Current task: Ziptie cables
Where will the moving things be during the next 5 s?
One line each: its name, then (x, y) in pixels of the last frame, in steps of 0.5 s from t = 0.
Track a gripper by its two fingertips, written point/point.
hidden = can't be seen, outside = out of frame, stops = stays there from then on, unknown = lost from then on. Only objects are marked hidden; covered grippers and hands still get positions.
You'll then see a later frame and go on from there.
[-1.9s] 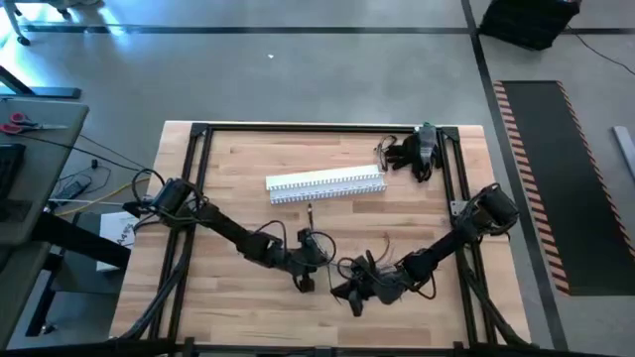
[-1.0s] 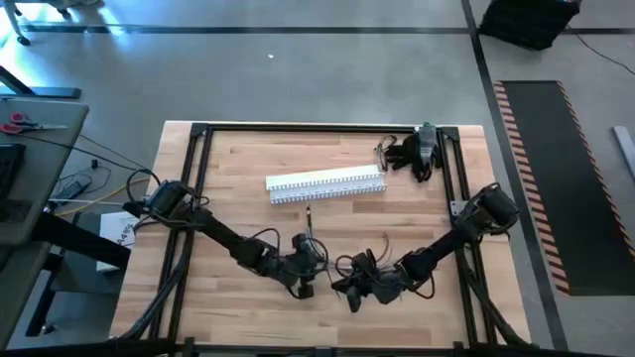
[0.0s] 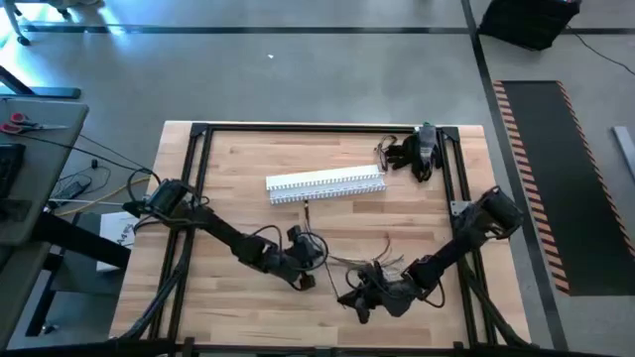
black zip tie: (330, 279) (327, 282) (327, 286) (326, 287) (324, 288) (325, 292) (326, 293) (326, 293) (326, 294) (325, 298) (324, 303)
left gripper: (320, 255)/(316, 249) (319, 254)/(316, 249) (321, 256)/(317, 250) (320, 258)/(316, 252) (319, 260)/(315, 254) (316, 270)/(313, 258) (311, 281)/(304, 262) (313, 273)/(308, 261) stops
right gripper: (336, 300)/(340, 297) (344, 318)/(351, 306) (321, 281)/(329, 270) (321, 288)/(327, 281) (320, 296)/(324, 292) (325, 304)/(329, 300) (326, 304)/(330, 300) (326, 304)/(330, 300) (325, 304)/(329, 299) (322, 299)/(329, 288) (320, 284)/(327, 272)

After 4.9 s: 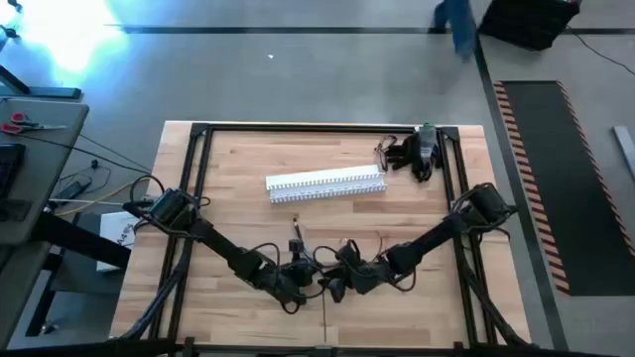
bundle of colored wires: (336, 266) (337, 267) (337, 268) (337, 269) (338, 270) (338, 271) (334, 268) (329, 262) (326, 242) (328, 234) (328, 233)
black zip tie: (323, 302) (326, 304) (329, 305) (332, 306) (331, 307) (332, 308) (332, 306) (326, 300) (314, 273) (314, 264) (316, 264)
left gripper: (316, 270)/(313, 263) (315, 272)/(312, 264) (315, 275)/(311, 265) (315, 278)/(311, 266) (304, 264)/(311, 250) (300, 254)/(305, 246) (294, 253)/(297, 249) (290, 254)/(291, 249) (296, 238)/(297, 232) (301, 228)/(302, 222) (302, 227)/(303, 221)
right gripper: (319, 283)/(326, 272) (325, 291)/(331, 274) (332, 299)/(336, 276) (339, 307)/(341, 279) (353, 284)/(352, 262) (358, 279)/(356, 267) (370, 273)/(368, 266) (380, 261)/(381, 243) (399, 250)/(405, 216) (368, 251)/(370, 223) (328, 249)/(331, 225)

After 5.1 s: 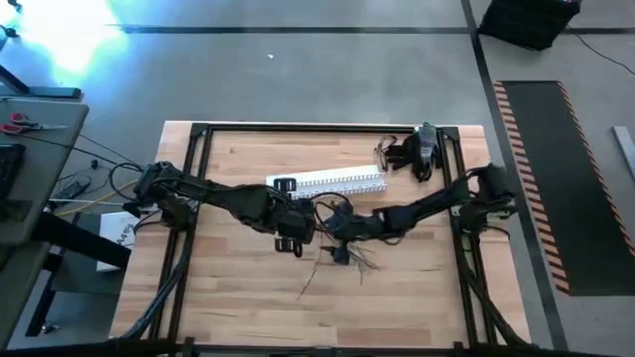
bundle of colored wires: (328, 233) (328, 232) (330, 227) (335, 205) (339, 180) (335, 185) (335, 185) (334, 186) (333, 189) (332, 192) (334, 194)
black zip tie: (316, 264) (312, 261) (312, 258) (327, 243) (341, 217) (336, 223) (334, 217) (332, 210) (329, 215) (326, 222) (325, 223)
left gripper: (302, 227)/(303, 221) (302, 226)/(303, 221) (301, 224)/(302, 218) (299, 213)/(299, 207) (299, 188)/(299, 183) (294, 191)/(294, 187) (294, 192)/(294, 187) (294, 192)/(295, 187) (295, 194)/(296, 189) stops
right gripper: (320, 248)/(323, 225) (324, 245)/(326, 229) (335, 237)/(335, 228) (358, 209)/(358, 204) (363, 181)/(363, 177) (362, 186)/(361, 181) (364, 186)/(363, 181) (366, 186)/(365, 181) (364, 189)/(363, 183) (362, 191)/(361, 185) (367, 196)/(365, 187)

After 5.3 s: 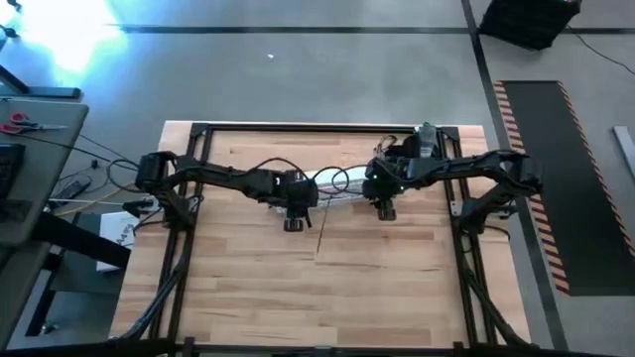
bundle of colored wires: (334, 195) (329, 208) (327, 212) (325, 216) (309, 220) (293, 225) stops
black zip tie: (323, 223) (303, 230) (300, 234) (297, 237) (283, 248) (270, 257) stops
slotted gray cable duct: (330, 197) (328, 206) (328, 210) (328, 214) (312, 219) (296, 225) stops
flat white duct cover: (322, 177) (322, 177) (322, 177) (322, 177) (322, 177) (322, 177) (322, 177) (322, 177) (323, 177) (329, 182) (342, 195)
left gripper: (296, 200)/(295, 193) (297, 207)/(295, 196) (290, 211)/(289, 200) (283, 214)/(284, 203) (272, 223)/(273, 212) (262, 233)/(263, 219) (259, 235)/(257, 217) (261, 231)/(252, 211) (271, 233)/(259, 215) (278, 230)/(266, 213) (279, 230)/(268, 215)
right gripper: (370, 199)/(368, 188) (363, 225)/(360, 205) (366, 226)/(364, 204) (369, 228)/(368, 203) (368, 231)/(368, 205) (358, 224)/(358, 200) (337, 201)/(338, 180) (325, 182)/(326, 164) (331, 183)/(332, 168) (338, 190)/(338, 174) (352, 203)/(354, 188)

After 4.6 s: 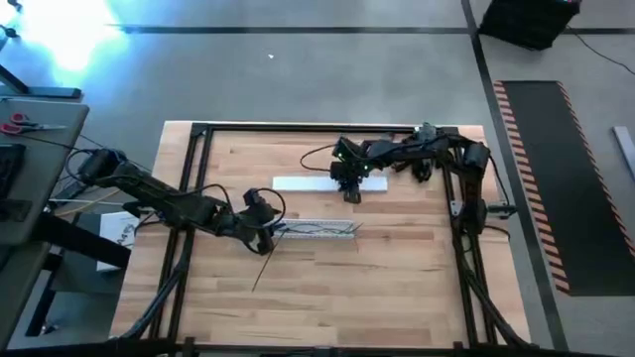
bundle of colored wires: (292, 230) (292, 230) (292, 230) (288, 232) (288, 233) (287, 233) (285, 231) (275, 225) (270, 225) stops
black zip tie: (268, 258) (268, 258) (268, 258) (253, 257) (253, 257) (251, 257) (251, 257) (252, 256) (235, 250) stops
slotted gray cable duct: (293, 228) (293, 228) (291, 228) (289, 231) (289, 232) (288, 232) (286, 230) (276, 224) (269, 225) stops
flat white duct cover: (330, 183) (345, 198) (366, 205) (370, 222) (372, 226) (374, 230) (376, 229) (382, 217) stops
left gripper: (279, 229)/(267, 213) (279, 230)/(268, 215) (285, 234)/(282, 217) (279, 237)/(277, 224) (280, 238)/(278, 225) (275, 238)/(274, 225) (267, 236)/(266, 224) (259, 232)/(259, 220) (256, 229)/(258, 216) (263, 229)/(264, 211) (275, 231)/(274, 204)
right gripper: (339, 191)/(339, 176) (355, 206)/(357, 191) (375, 215)/(379, 200) (375, 229)/(379, 215) (375, 233)/(381, 212) (374, 235)/(380, 212) (372, 237)/(378, 213) (372, 236)/(378, 213) (371, 235)/(378, 212) (370, 228)/(377, 207) (371, 218)/(381, 203)

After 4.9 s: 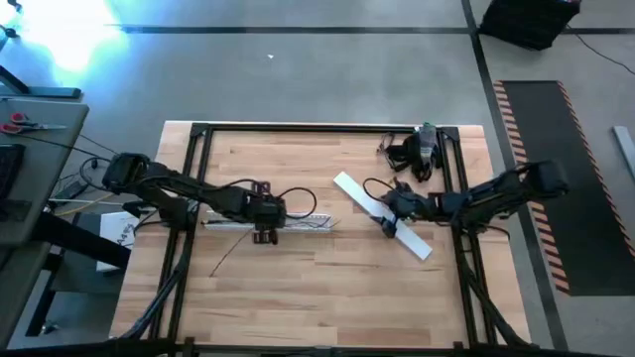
left gripper: (275, 231)/(274, 204) (277, 231)/(275, 205) (280, 232)/(277, 205) (280, 232)/(276, 206) (277, 233)/(271, 207) (278, 232)/(272, 206) (285, 232)/(279, 208) (299, 232)/(295, 211) (311, 231)/(308, 213) stops
right gripper: (371, 218)/(381, 203) (371, 215)/(379, 200) (371, 212)/(376, 197) (372, 211)/(375, 195) (374, 213)/(375, 196) (379, 225)/(380, 208) (382, 226)/(383, 209) stops

